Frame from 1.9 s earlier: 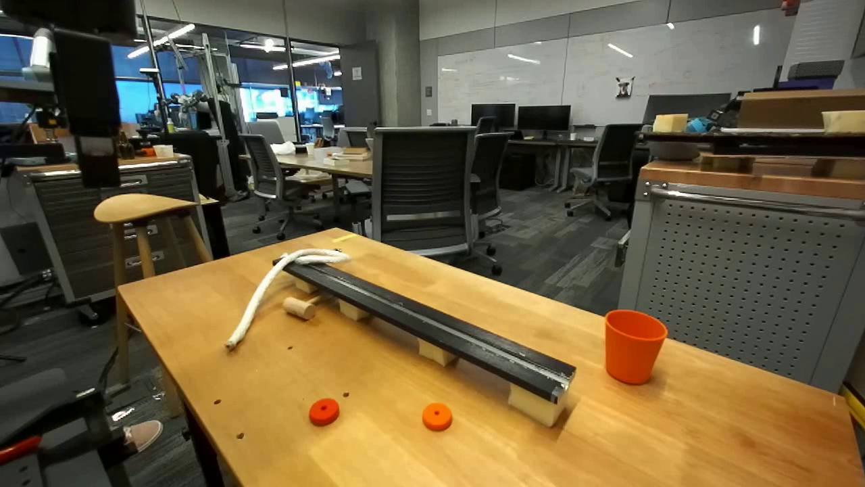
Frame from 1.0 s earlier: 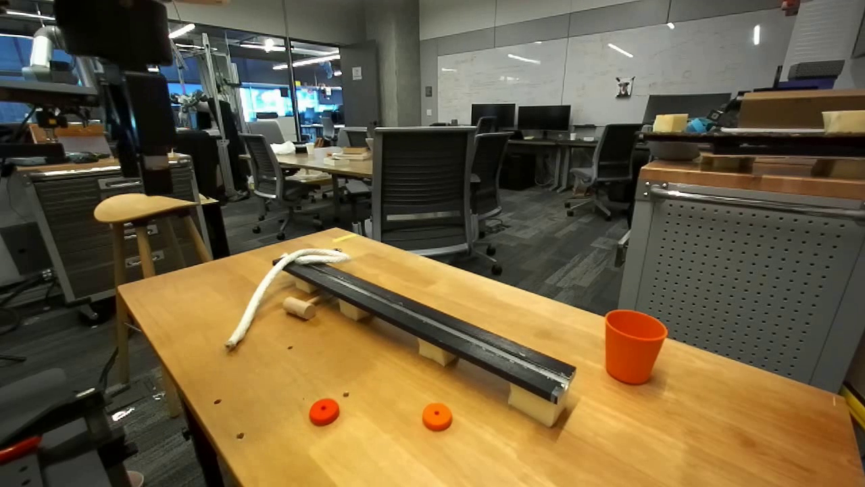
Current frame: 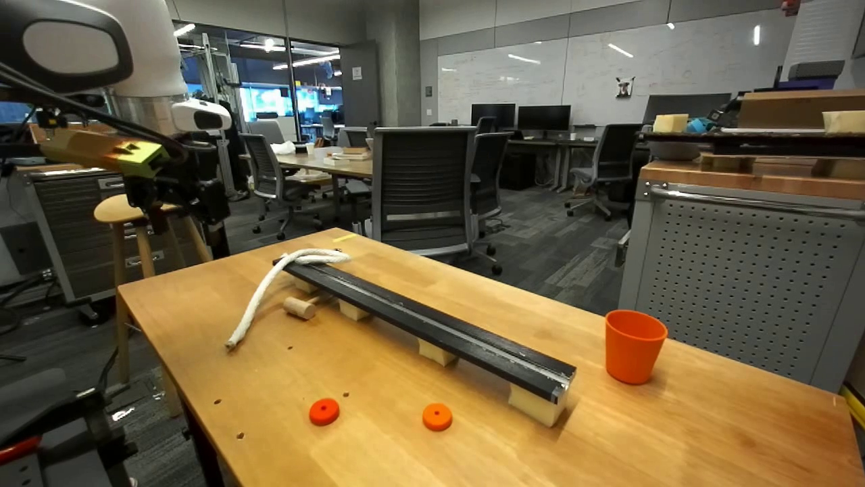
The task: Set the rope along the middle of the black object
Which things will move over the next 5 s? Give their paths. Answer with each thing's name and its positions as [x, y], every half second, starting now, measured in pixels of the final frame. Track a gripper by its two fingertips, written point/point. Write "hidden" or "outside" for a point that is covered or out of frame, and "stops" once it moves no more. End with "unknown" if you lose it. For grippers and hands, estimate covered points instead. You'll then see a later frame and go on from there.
white rope: [278, 272] [278, 272] [278, 272] [278, 272] [278, 272] [278, 272] [282, 270] [299, 267] [324, 266] [350, 269] [370, 280]
gripper: [212, 243]/[164, 234] [201, 282]/[154, 273] [217, 294]/[173, 287] [252, 321]/[211, 314] [252, 334]/[212, 325] [249, 327]/[226, 322] [261, 315]/[257, 315] [293, 289]/[289, 290] [354, 275]/[350, 278] [405, 280]/[402, 283] [437, 298]/[433, 302]

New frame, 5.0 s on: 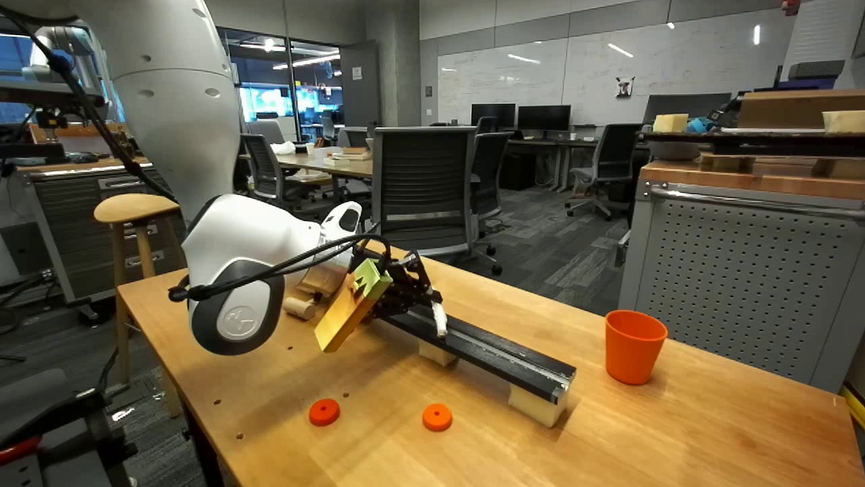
white rope: [370, 280] [375, 282] [376, 286] [381, 294] [383, 297] [385, 299] [387, 299] [389, 299] [389, 301] [390, 305] [392, 308]
gripper: [437, 298]/[433, 302] [444, 296]/[441, 300] [432, 307]/[429, 311] [443, 320]/[440, 325] [451, 319]/[448, 324] [450, 329]/[447, 334] [453, 330]/[450, 336] [463, 328]/[460, 335] [461, 332]/[458, 339] [467, 344]/[464, 351] [466, 350]/[463, 357]

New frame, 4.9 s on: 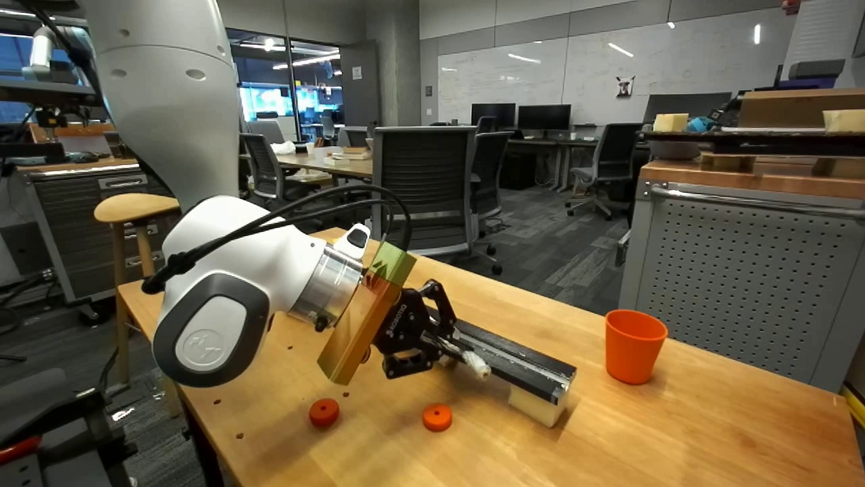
white rope: [392, 308] [393, 306] [397, 300] [403, 299] [408, 305] [413, 308] [419, 312] [423, 314] stops
gripper: [466, 350]/[463, 356] [466, 350]/[463, 357] [476, 326]/[474, 333] [481, 326]/[478, 333] [496, 338]/[493, 345] [503, 345]/[501, 352] [509, 345]/[508, 352] [520, 330]/[514, 359] [526, 309]/[515, 359] [534, 339]/[531, 353] [538, 345]/[538, 348]

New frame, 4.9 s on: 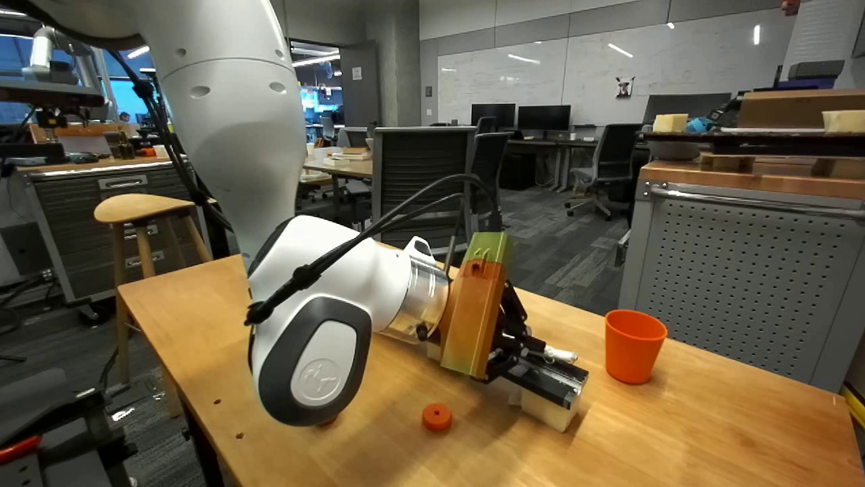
gripper: [536, 346]/[536, 347] [541, 347]/[541, 348] [529, 360]/[529, 363] [500, 334]/[499, 337] [445, 398]/[440, 403] outside outside outside [362, 355]/[360, 354] [368, 235]/[362, 236] [377, 172]/[359, 180]

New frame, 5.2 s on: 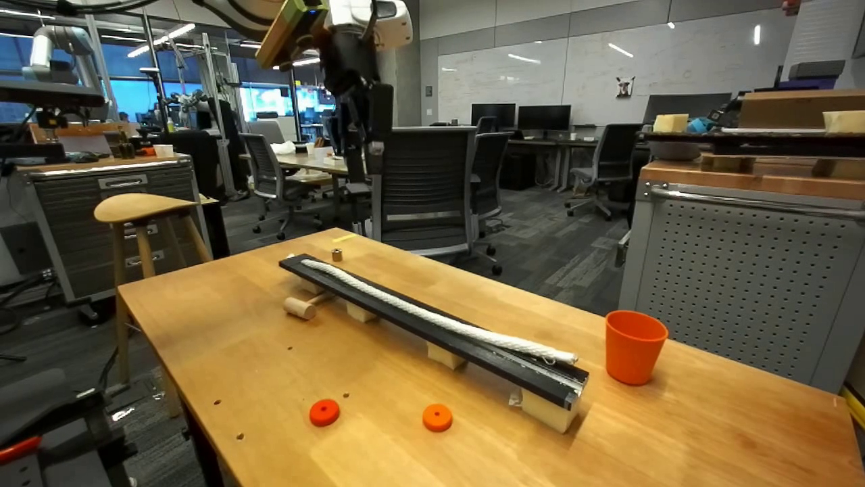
gripper: [377, 172]/[359, 180] [398, 172]/[369, 192] [477, 221]/[435, 236] [557, 271]/[515, 283] [522, 266]/[501, 282] [514, 257]/[499, 272] [495, 277]/[489, 288] [487, 303]/[499, 309] [472, 316]/[492, 320] [468, 331]/[488, 334] [477, 347]/[486, 348]

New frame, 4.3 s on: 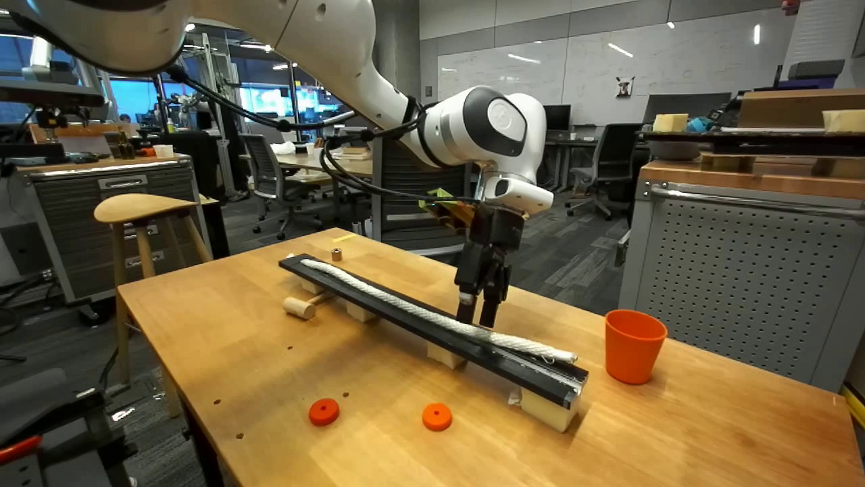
gripper: [467, 324]/[487, 327] [473, 338]/[488, 340] [481, 349]/[485, 350] [487, 342]/[491, 342] [495, 338]/[499, 338] [496, 342]/[500, 342] [494, 343]/[498, 344] [493, 343]/[499, 344] [485, 339]/[511, 342] [485, 331]/[520, 335] [504, 309]/[532, 311]

